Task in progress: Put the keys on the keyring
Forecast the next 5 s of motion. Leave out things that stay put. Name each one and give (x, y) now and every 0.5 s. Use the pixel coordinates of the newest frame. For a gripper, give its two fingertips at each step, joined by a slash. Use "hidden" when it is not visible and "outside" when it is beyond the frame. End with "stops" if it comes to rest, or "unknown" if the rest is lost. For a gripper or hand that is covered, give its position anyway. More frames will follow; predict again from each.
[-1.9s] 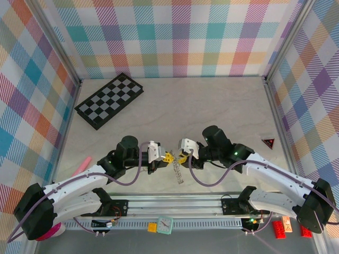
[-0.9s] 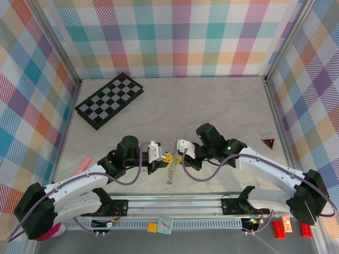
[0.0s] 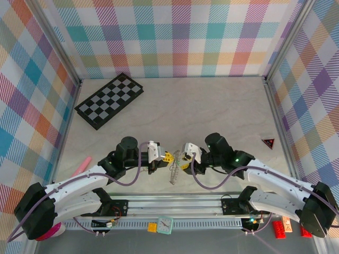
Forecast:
large metal keyring disc: (175, 167) (174, 165) (174, 163) (175, 163) (182, 162) (162, 153) (165, 153) (169, 153) stops
key with green tag: (181, 162) (179, 160) (178, 158) (179, 156) (184, 156) hidden hidden hidden hidden hidden hidden
robot's left gripper: (173, 159)/(173, 159) (174, 157)/(174, 157) (174, 155)/(174, 155) (173, 156)/(173, 156) (168, 145)/(171, 154) (147, 130)/(157, 139) (142, 128)/(153, 136) (140, 127)/(152, 133) (135, 129)/(148, 133) (137, 132)/(151, 135) (142, 137)/(154, 139)
robot's right gripper: (181, 168)/(183, 160) (175, 164)/(177, 156) (176, 158)/(176, 158) (179, 156)/(179, 155) (183, 153)/(183, 152) (166, 144)/(167, 144) (168, 141)/(168, 141) (187, 153)/(187, 152) (194, 155)/(196, 149) (183, 153)/(189, 149) (177, 166)/(182, 166)

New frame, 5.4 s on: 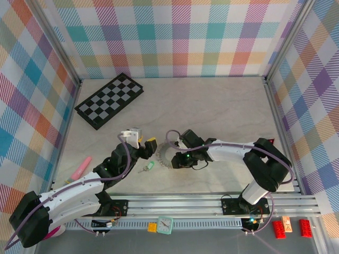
large metal keyring disc: (171, 154) (171, 154) (171, 154) (172, 153) (175, 151) (178, 157) (173, 165) (173, 166) (174, 168) stops
robot's left gripper: (143, 136)/(154, 138) (142, 136)/(154, 139) (142, 136)/(153, 138) (141, 136)/(152, 138) (138, 132)/(149, 136) (144, 129)/(153, 135) (158, 144)/(162, 149) (168, 156)/(170, 160) (171, 160)/(171, 163) stops
robot's right gripper: (173, 167)/(176, 166) (173, 167)/(176, 167) (170, 166)/(172, 166) (171, 165)/(171, 165) (178, 150)/(179, 150) (178, 147)/(178, 147) (173, 156)/(173, 156) (174, 160)/(174, 159) (173, 160)/(173, 160) (172, 161)/(172, 161) (171, 163)/(171, 157)

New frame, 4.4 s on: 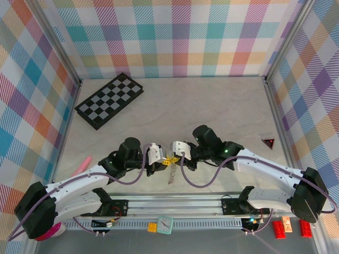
robot's right gripper: (172, 161)/(172, 161) (171, 161)/(171, 161) (181, 154)/(182, 147) (177, 161)/(179, 154) (176, 168)/(176, 161) (177, 169)/(177, 163) (177, 174)/(177, 168) (175, 165)/(176, 158) (173, 161)/(173, 161) stops

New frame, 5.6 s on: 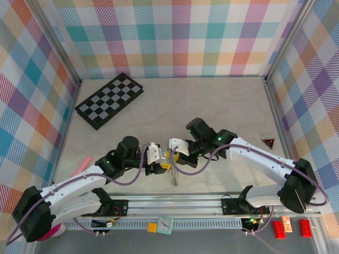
large metal keyring disc: (174, 168) (177, 167) (179, 167) (177, 169) (177, 170) (177, 170) (177, 167) (183, 155) (186, 150) stops
key with green tag: hidden hidden hidden hidden (161, 171) hidden hidden (168, 169) (170, 168) (172, 166) (171, 165)
robot's left gripper: (170, 157)/(171, 166) (167, 154)/(169, 160) (170, 157)/(172, 167) (171, 157)/(172, 164) (172, 161)/(172, 161) (172, 161)/(172, 161) (170, 161)/(170, 161) (176, 150)/(176, 150) (182, 147)/(182, 147) stops
robot's right gripper: (175, 161)/(175, 161) (175, 161)/(175, 161) (175, 161)/(175, 161) (174, 162)/(174, 162) (174, 160)/(174, 160) (178, 160)/(178, 154) (178, 159)/(179, 150) (190, 136)/(194, 137) (182, 140)/(187, 142) (182, 143)/(186, 145) (184, 144)/(185, 144)

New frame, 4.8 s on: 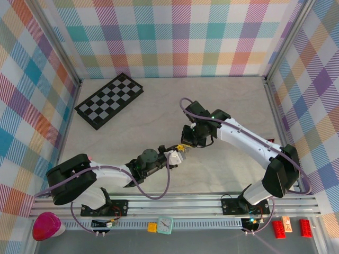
large metal keyring disc: (186, 149) (184, 149) (182, 149) (178, 154) (175, 158) (173, 162) (173, 163) (172, 165) (170, 166) (170, 152) (163, 146)
key with green tag: (172, 166) (170, 164) (168, 162) (169, 168) (170, 174) (171, 178) (172, 180) (172, 181) (171, 183) (179, 167) hidden
robot's left gripper: (183, 147)/(183, 147) (179, 141)/(184, 151) (164, 133)/(172, 145) (167, 138)/(170, 144) (171, 152)/(172, 156) (171, 154)/(172, 157) (172, 156)/(172, 157) (172, 157)/(172, 158) (172, 157)/(172, 157) (167, 144)/(167, 144) (164, 141)/(164, 141)
robot's right gripper: (184, 144)/(185, 144) (185, 143)/(186, 143) (182, 138)/(182, 138) (176, 145)/(176, 145) (174, 149)/(174, 149) (173, 153)/(173, 153) (172, 155)/(172, 155) (172, 157)/(172, 156) (172, 156)/(177, 146) (180, 154)/(184, 147) (168, 162)/(169, 158)

